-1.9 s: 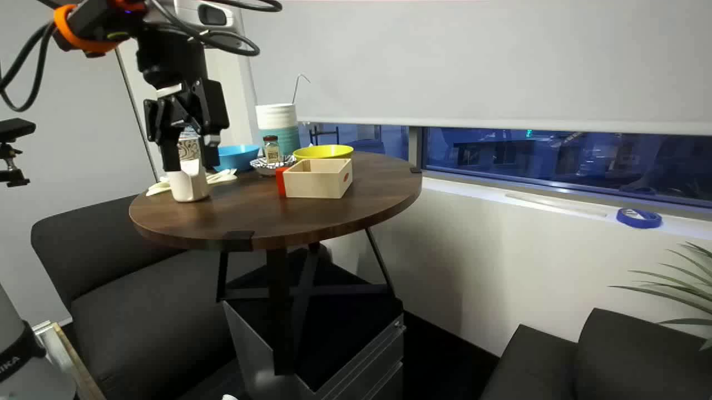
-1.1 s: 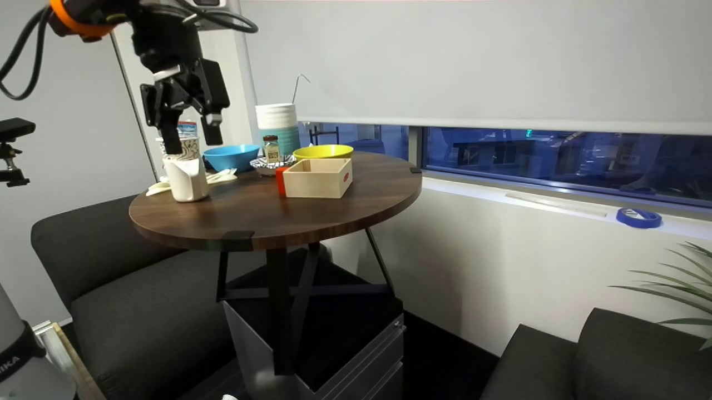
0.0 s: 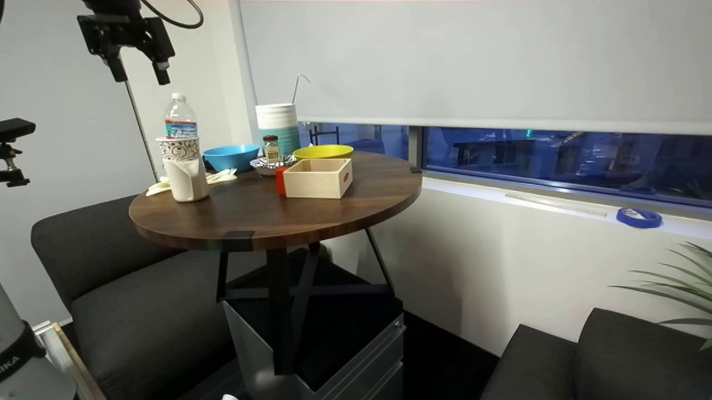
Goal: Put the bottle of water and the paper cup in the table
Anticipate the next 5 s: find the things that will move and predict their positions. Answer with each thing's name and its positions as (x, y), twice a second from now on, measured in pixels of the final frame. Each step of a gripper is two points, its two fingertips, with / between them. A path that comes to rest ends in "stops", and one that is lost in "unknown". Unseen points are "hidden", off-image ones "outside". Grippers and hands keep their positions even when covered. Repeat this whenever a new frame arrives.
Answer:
clear plastic water bottle: (184, 142) (184, 142) (184, 142) (184, 142) (184, 142) (184, 142) (184, 142) (184, 142) (184, 142) (185, 134) (185, 116)
gripper: (165, 84)/(126, 82) (169, 83)/(132, 76) (171, 89)/(136, 84) (180, 96)/(147, 93) (189, 100)/(158, 99) (194, 98)/(170, 98) (196, 98)/(172, 98) (194, 100)/(175, 100) (190, 101)/(181, 101) (191, 99)/(182, 99) (188, 85)/(178, 86)

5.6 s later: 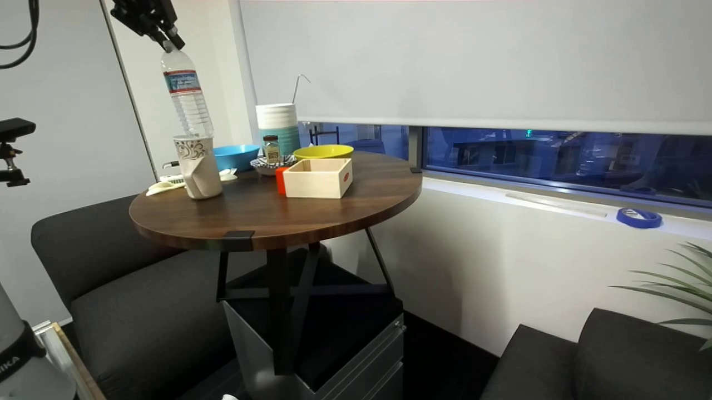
clear plastic water bottle: (186, 94) (198, 98) (210, 102) (225, 136) (225, 161) stops
gripper: (182, 46)/(172, 49) (183, 22)/(175, 27) (209, 52)/(201, 55) (222, 92)/(214, 93) (225, 117)/(217, 117) (226, 85)/(206, 88) (190, 68)/(167, 68) (181, 92)/(162, 85) (182, 104)/(166, 95) (183, 127)/(176, 117) (191, 143)/(188, 132)

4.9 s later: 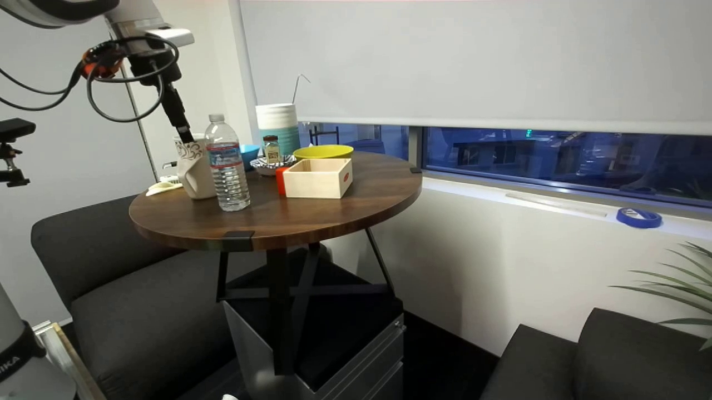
patterned paper cup: (199, 161) (199, 161) (203, 159) (207, 155) (208, 153) (207, 152) (207, 152) (208, 153) (206, 144) (201, 124) (194, 105)
gripper: (190, 142)/(187, 130) (197, 148)/(196, 139) (200, 147)/(200, 145) (205, 143)/(205, 142) (205, 139)/(205, 139) (204, 138)/(204, 137) (204, 138)/(204, 138) (205, 139)/(205, 139) (207, 138)/(207, 137) (201, 111)/(201, 110) (192, 90)/(192, 90)

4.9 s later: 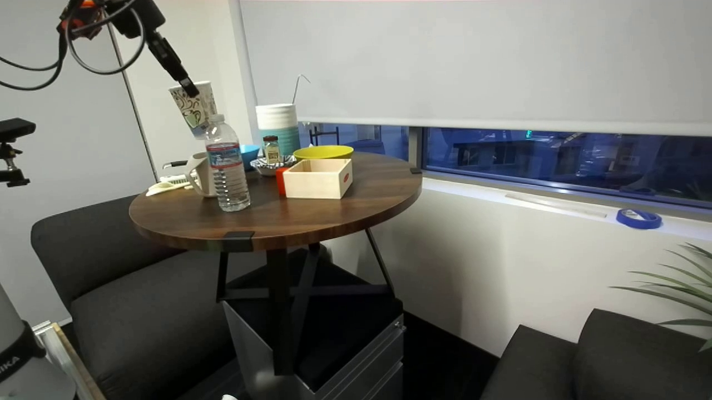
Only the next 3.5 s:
patterned paper cup: (198, 109) (180, 107) (160, 136) (151, 166) (150, 179) (153, 184) stops
gripper: (195, 94)/(195, 94) (180, 91)/(180, 90) (165, 120)/(164, 119) (157, 154)/(156, 153) (158, 161)/(156, 160) (165, 153)/(152, 146) (169, 106)/(146, 96) (167, 87)/(149, 77)

